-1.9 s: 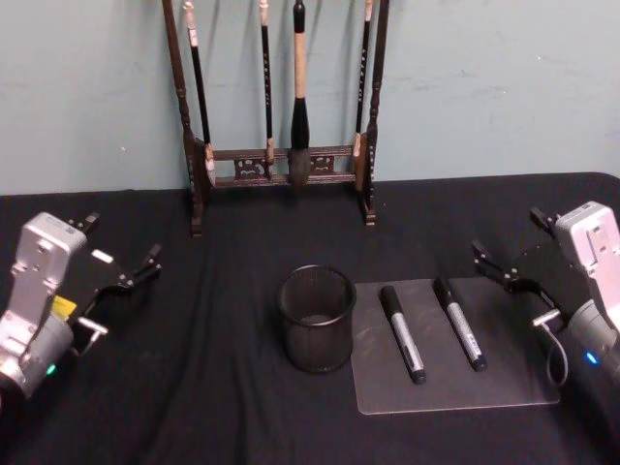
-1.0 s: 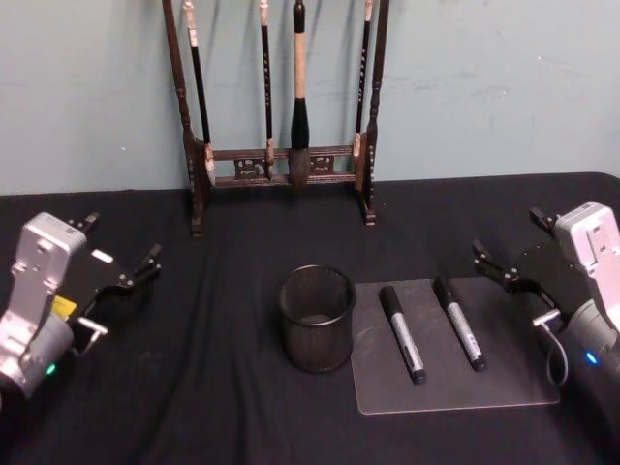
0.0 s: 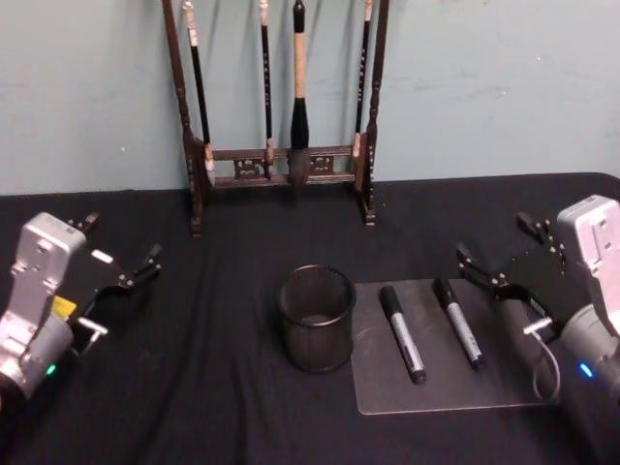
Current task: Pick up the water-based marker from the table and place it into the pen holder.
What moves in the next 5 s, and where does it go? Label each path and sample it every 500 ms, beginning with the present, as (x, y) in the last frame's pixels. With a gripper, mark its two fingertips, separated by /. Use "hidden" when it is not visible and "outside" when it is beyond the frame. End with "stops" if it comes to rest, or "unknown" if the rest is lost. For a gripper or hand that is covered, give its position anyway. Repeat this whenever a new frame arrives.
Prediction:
black and white marker: (459, 325) (459, 325) (459, 325) (459, 325) (459, 325) (459, 325) (459, 325) (460, 323) (461, 321) (460, 316) (458, 303)
robot's right gripper: (464, 251)/(521, 221) (446, 289)/(499, 261) (437, 305)/(487, 279) (435, 314)/(484, 290) (431, 322)/(479, 298) (430, 326)/(478, 302) (432, 325)/(476, 303) (442, 319)/(466, 307) (450, 316)/(460, 311) (450, 312)/(460, 307) (444, 299)/(454, 294)

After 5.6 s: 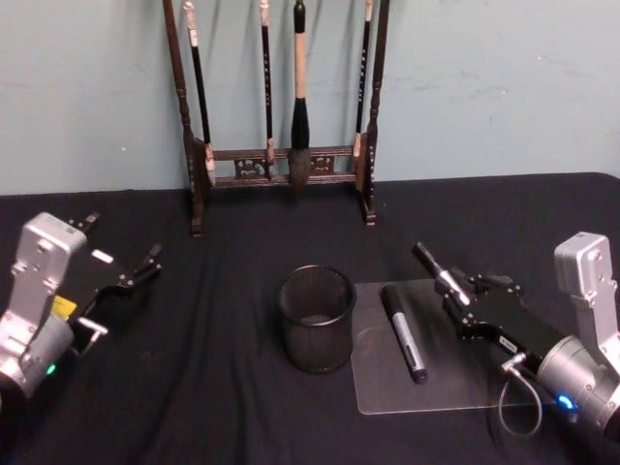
black and white marker: (455, 289) (435, 266) (412, 246) (375, 239) (342, 237) (322, 248) (309, 264) (296, 280) (305, 310) stops
robot's right gripper: (442, 281)/(453, 275) (432, 256)/(442, 249) (396, 243)/(406, 236) (359, 232)/(369, 224) (324, 231)/(334, 223) (294, 236)/(304, 228) (281, 244)/(291, 235) (277, 246)/(293, 231) (267, 256)/(303, 222) (264, 260)/(307, 219) (277, 258)/(321, 218)

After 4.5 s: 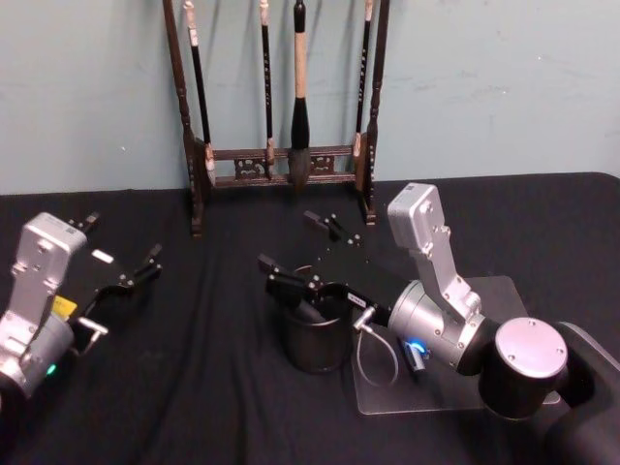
robot's right gripper: (264, 260)/(307, 219) (277, 258)/(321, 218) (314, 252)/(362, 217) (349, 254)/(400, 222) (379, 259)/(432, 233) (384, 283)/(436, 260) (380, 308)/(430, 285) (376, 317)/(425, 294) (373, 323)/(421, 299) (372, 324)/(419, 300) (379, 320)/(412, 303)

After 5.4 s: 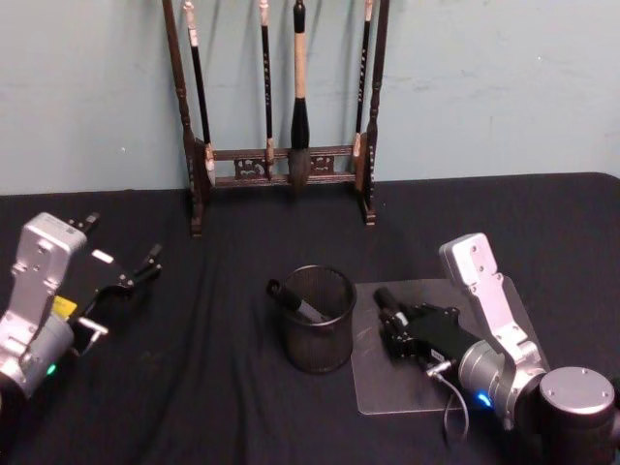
black and white marker: (408, 330) (408, 328) (407, 316) (408, 299) (411, 285) (405, 266) (380, 248) (355, 243) (328, 241) (310, 250) (313, 267)
robot's right gripper: (389, 315)/(403, 308) (391, 315)/(403, 309) (388, 299)/(400, 293) (388, 281)/(400, 275) (392, 269)/(404, 263) (387, 250)/(399, 243) (357, 227)/(370, 220) (332, 224)/(344, 216) (300, 224)/(313, 216) (284, 229)/(296, 221) (280, 230)/(292, 221)

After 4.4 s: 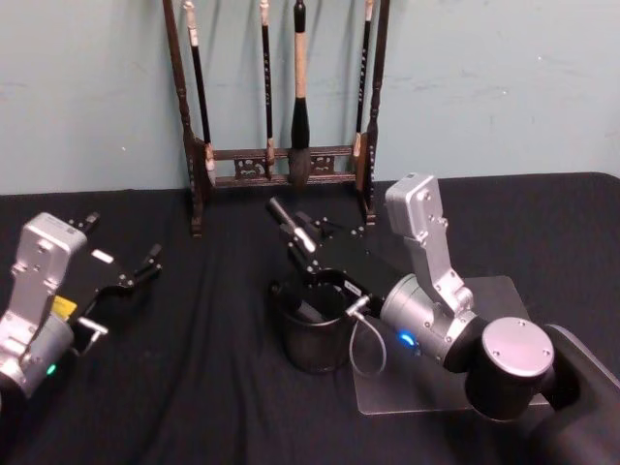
black and white marker: (309, 246) (312, 264) (315, 281) (318, 295) stops
robot's right gripper: (286, 229)/(298, 221) (280, 230)/(291, 221) (276, 232)/(295, 218) (264, 241)/(307, 210) (262, 243)/(310, 208) (280, 242)/(329, 209) (315, 245)/(366, 217) (350, 238)/(404, 214) (373, 244)/(429, 225) (370, 257)/(424, 238) (376, 258)/(430, 242)

